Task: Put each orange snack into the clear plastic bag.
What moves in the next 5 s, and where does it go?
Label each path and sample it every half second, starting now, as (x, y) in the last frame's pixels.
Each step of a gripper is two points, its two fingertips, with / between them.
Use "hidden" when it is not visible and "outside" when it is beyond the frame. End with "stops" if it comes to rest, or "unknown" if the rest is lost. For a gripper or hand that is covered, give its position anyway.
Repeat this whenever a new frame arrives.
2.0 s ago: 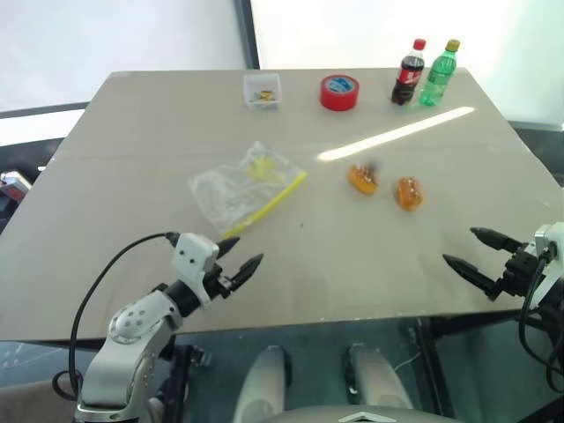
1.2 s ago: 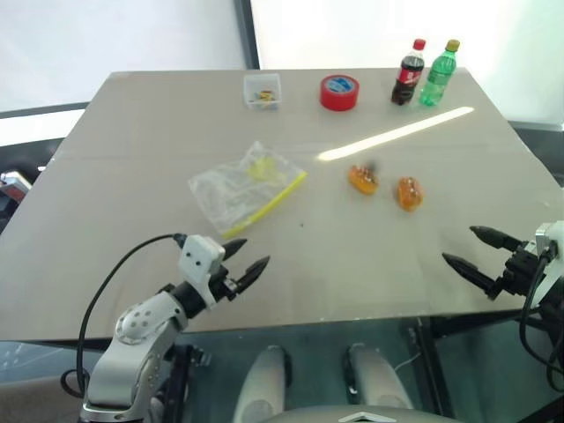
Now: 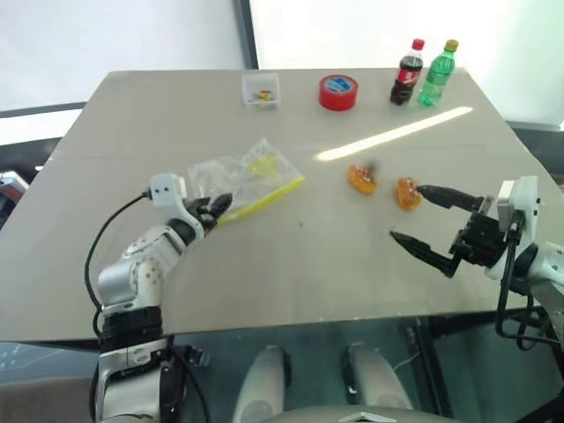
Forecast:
clear plastic zip bag: (245, 182) (245, 182) (261, 177) (274, 186) (288, 196) (301, 207) (296, 201) (283, 186) (275, 186) (265, 182) (264, 182)
left gripper: (211, 198)/(232, 194) (199, 189)/(211, 184) (226, 196)/(243, 189) (243, 204)/(255, 200) (260, 215)/(268, 214) (277, 226)/(281, 228) (271, 213)/(277, 215) (246, 171)/(259, 175) (260, 206)/(272, 216) (274, 213)/(285, 224) (267, 209)/(278, 222)
right gripper: (389, 232)/(416, 188) (383, 233)/(410, 191) (378, 230)/(404, 189) (366, 224)/(386, 187) (352, 218)/(365, 186) (337, 211)/(344, 184) (332, 197)/(334, 190) (315, 182)/(317, 176) (308, 170)/(311, 166) (306, 172)/(309, 167) (305, 174)/(308, 170)

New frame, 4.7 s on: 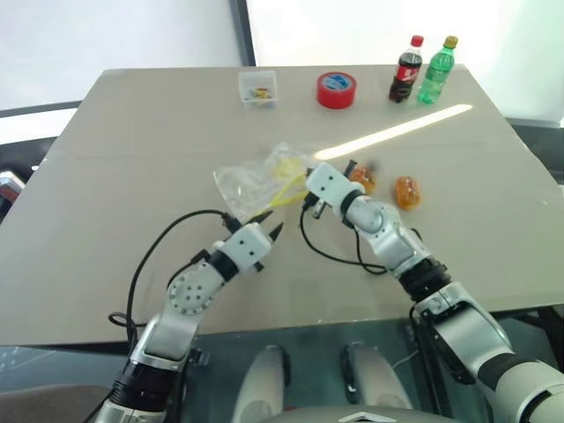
clear plastic zip bag: (264, 182) (263, 182) (262, 183) (262, 183) (264, 182) (266, 181) (269, 180) (271, 180) (276, 179) (280, 178) (292, 179)
left gripper: (273, 210)/(284, 222) (263, 208)/(274, 222) (253, 207)/(264, 221) (248, 206)/(258, 219) (251, 208)/(258, 216) (255, 209)/(258, 212) (262, 208)/(265, 212) (267, 208)/(270, 212) (268, 206)/(271, 209) (270, 204)/(273, 207) (281, 207)/(285, 210)
right gripper: (306, 173)/(308, 168) (305, 176)/(307, 171) (303, 178)/(306, 174) (302, 181)/(305, 176) (304, 189)/(313, 174) (306, 198)/(321, 171) (309, 188)/(321, 171) (312, 184)/(315, 179) (315, 185)/(319, 180) (319, 186)/(323, 181) (318, 183)/(329, 176)

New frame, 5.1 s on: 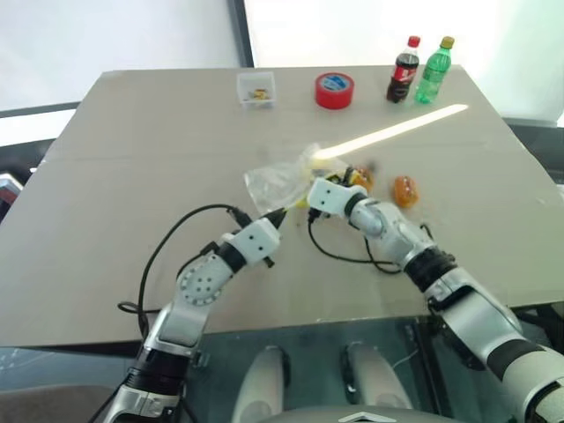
clear plastic zip bag: (294, 180) (290, 182) (294, 177) (288, 174) (284, 174) (284, 172) (289, 169) (295, 169) (302, 169) (307, 172) (314, 173)
orange wrapped snack: (361, 179) (361, 179) (358, 179) (358, 179) (356, 179) (354, 184) (346, 190) (347, 184) (348, 178) (342, 183) (333, 179)
left gripper: (284, 207)/(287, 211) (285, 208)/(288, 211) (284, 204)/(287, 207) (280, 203)/(284, 206) (277, 203)/(280, 207) (276, 201)/(280, 204) (280, 197)/(283, 200) (286, 200)/(290, 202) (293, 202)/(297, 205) (297, 202)/(300, 205) (302, 201)/(305, 205)
right gripper: (319, 182)/(331, 175) (310, 171)/(324, 167) (333, 191)/(360, 166) (347, 187)/(374, 168) (353, 183)/(368, 174) (353, 189)/(365, 181) (348, 195)/(358, 188) (349, 190)/(358, 182) (350, 184)/(359, 177) (342, 188)/(350, 182) (335, 186)/(342, 181)

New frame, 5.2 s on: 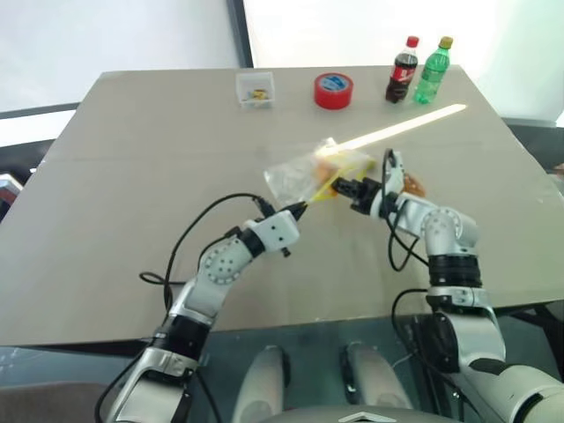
clear plastic zip bag: (316, 174) (319, 178) (322, 182) (335, 182) (347, 187) (348, 189) (347, 189) (340, 189) (339, 181) stops
orange wrapped snack: (329, 175) (321, 182) (313, 188) (330, 191) (342, 194) (344, 196) (343, 194) (332, 193) (330, 186) stops
left gripper: (305, 201)/(308, 204) (311, 201)/(313, 205) (316, 202)/(319, 205) (318, 200)/(321, 204) (318, 198)/(321, 201) (319, 197)/(322, 200) (317, 197)/(320, 200) (308, 198)/(310, 201) stops
right gripper: (331, 184)/(338, 178) (325, 186)/(332, 181) (318, 187)/(326, 184) (337, 194)/(349, 187) (344, 194)/(362, 188) (332, 209)/(349, 194) (336, 213)/(360, 190) (357, 217)/(383, 196) (372, 198)/(401, 177) (389, 194)/(421, 181) (410, 189)/(429, 184)

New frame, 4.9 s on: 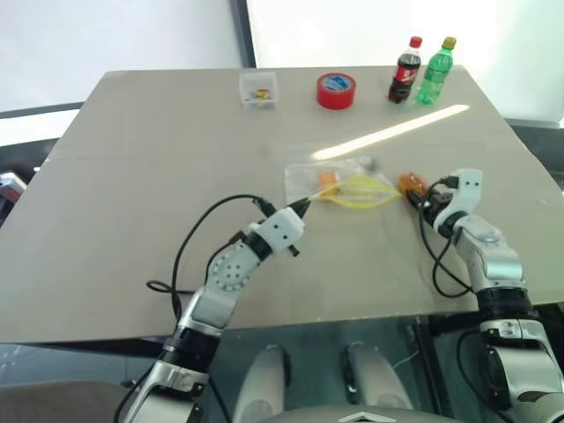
clear plastic zip bag: (339, 182) (338, 183) (343, 181) (343, 182) (346, 185) (349, 188) (350, 187) (358, 179) (367, 171) (373, 177) (370, 179)
orange wrapped snack: (328, 183) (328, 183) (332, 181) (335, 182) (339, 185) (340, 186) (340, 185) (343, 181) (346, 176) (344, 189) (343, 189)
orange wrapped snack: (414, 188) (433, 174) (383, 194) (370, 189) (368, 192) (371, 195) (370, 194) (372, 183) (374, 173) (370, 190) (369, 189)
left gripper: (308, 197)/(311, 201) (309, 196)/(312, 199) (315, 192)/(317, 196) (328, 198)/(330, 203) (333, 201)/(335, 205) (332, 202)/(334, 205) (331, 199)/(333, 203) (326, 182)/(329, 185) (322, 164)/(324, 167) (333, 148)/(336, 152) (336, 154)/(338, 158)
right gripper: (406, 191)/(425, 186) (425, 178)/(447, 174) (377, 201)/(396, 192) (368, 195)/(384, 186) (361, 201)/(382, 187) (375, 218)/(401, 195) (410, 218)/(433, 195) (415, 191)/(427, 176) (420, 163)/(422, 158) (439, 177)/(452, 161) (375, 173)/(382, 152)

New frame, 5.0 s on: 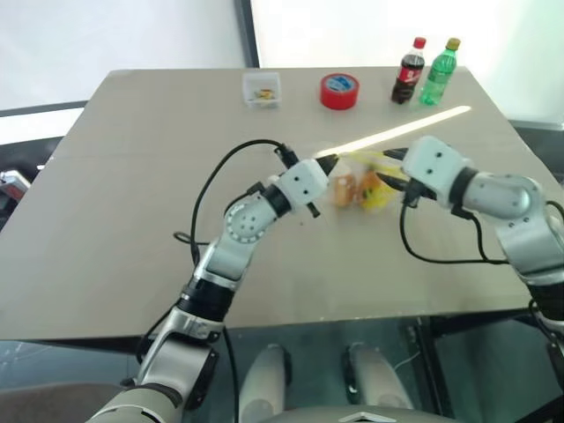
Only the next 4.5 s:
clear plastic zip bag: (370, 179) (367, 179) (366, 179) (365, 179) (365, 178) (365, 178) (362, 175) (356, 168) (358, 153) (368, 116)
orange wrapped snack: (343, 189) (341, 190) (341, 190) (341, 190) (341, 190) (341, 190) (341, 188) (339, 184) (330, 166) (334, 126)
orange wrapped snack: (369, 189) (367, 189) (367, 189) (367, 189) (367, 189) (367, 189) (368, 185) (366, 182) (358, 169) (360, 131)
left gripper: (336, 154)/(338, 158) (333, 156)/(336, 159) (334, 157)/(336, 160) (333, 156)/(335, 160) (332, 156)/(334, 160) (330, 156)/(333, 159) (323, 154)/(326, 157) (313, 142)/(316, 146) (322, 115)/(324, 119) (339, 81)/(342, 85)
right gripper: (375, 173)/(382, 152) (349, 173)/(351, 152) (342, 165)/(343, 145) (338, 161)/(339, 145) (339, 158)/(339, 150) (345, 155)/(345, 150) (379, 151)/(380, 145) (429, 140)/(432, 133) (415, 131)/(418, 123) (418, 130)/(421, 123)

